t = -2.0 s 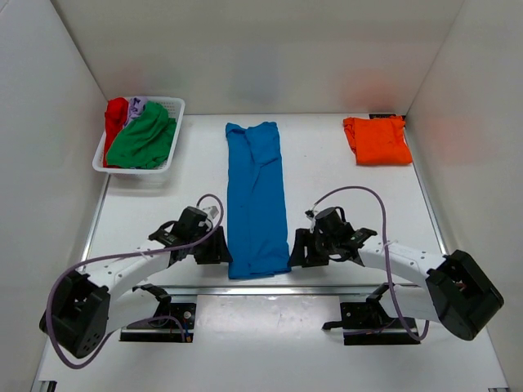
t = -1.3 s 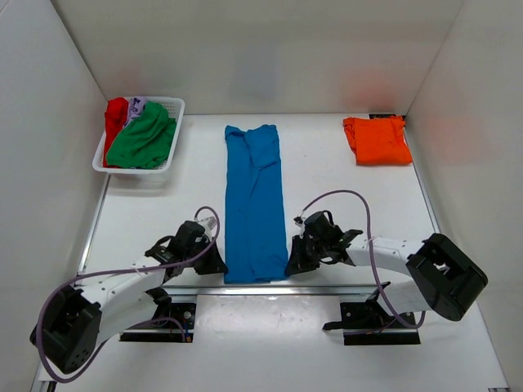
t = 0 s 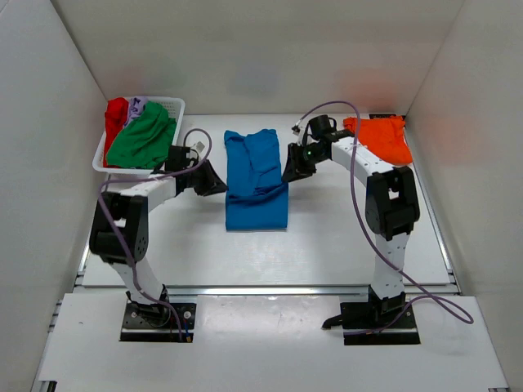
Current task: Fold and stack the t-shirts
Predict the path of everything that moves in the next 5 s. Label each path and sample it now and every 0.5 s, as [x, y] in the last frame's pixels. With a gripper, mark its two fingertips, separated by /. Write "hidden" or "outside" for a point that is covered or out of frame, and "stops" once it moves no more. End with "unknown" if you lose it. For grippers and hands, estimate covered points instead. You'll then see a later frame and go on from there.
blue t-shirt: [256, 180] [255, 181] [255, 181] [255, 181] [256, 187] [253, 194] [250, 198] stops
robot's left gripper: [224, 190]/[228, 188] [219, 211]/[225, 206] [223, 219]/[232, 214] [225, 225]/[234, 220] [231, 224]/[231, 224] [222, 239]/[222, 239] stops
robot's right gripper: [283, 181]/[287, 181] [290, 215]/[301, 217] [280, 221]/[289, 222] [278, 214]/[286, 215] [280, 227]/[280, 227] [282, 233]/[294, 234] [284, 208]/[291, 209] [277, 209]/[277, 209] [262, 197]/[262, 197] [264, 194]/[264, 194] [268, 195]/[273, 194]

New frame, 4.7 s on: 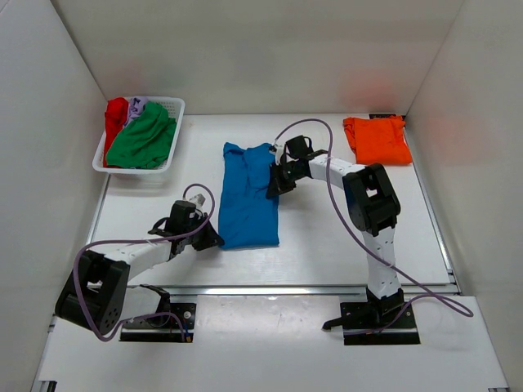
blue t-shirt: [249, 197] [249, 197] [248, 200] [247, 202] [255, 215] [259, 203] [262, 189] [260, 189] [270, 184] [325, 162] [367, 134]
robot's left gripper: [222, 242]/[222, 242] [223, 242]/[223, 242] [220, 245]/[220, 245] [220, 248]/[220, 248] [225, 257]/[225, 257] [230, 199]/[230, 199] [225, 152]/[234, 145] [217, 173]/[225, 167] [213, 177]/[221, 172] [217, 184]/[225, 179] [221, 189]/[228, 184]
robot's right gripper: [268, 197]/[268, 197] [271, 187]/[288, 184] [280, 243]/[291, 245] [269, 248]/[269, 248] [279, 261]/[279, 261] [283, 211]/[283, 211] [284, 164]/[298, 168] [276, 184]/[294, 185] [272, 184]/[273, 184] [333, 155]/[334, 154] [377, 122]/[379, 121]

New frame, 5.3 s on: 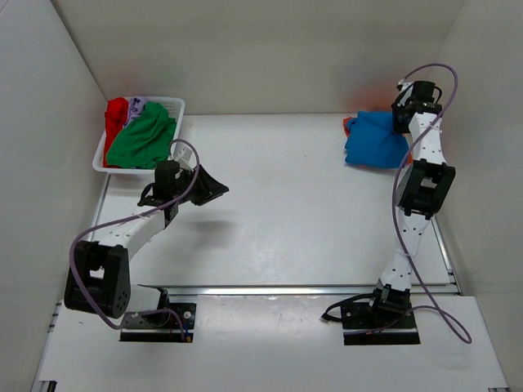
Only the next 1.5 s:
robot's left gripper: [222, 192]/[229, 187] [228, 197]/[235, 193] [226, 196]/[239, 191] [225, 209]/[244, 206]
robot's right gripper: [392, 133]/[394, 133] [396, 124]/[403, 123] [379, 129]/[408, 126] [341, 160]/[371, 154]

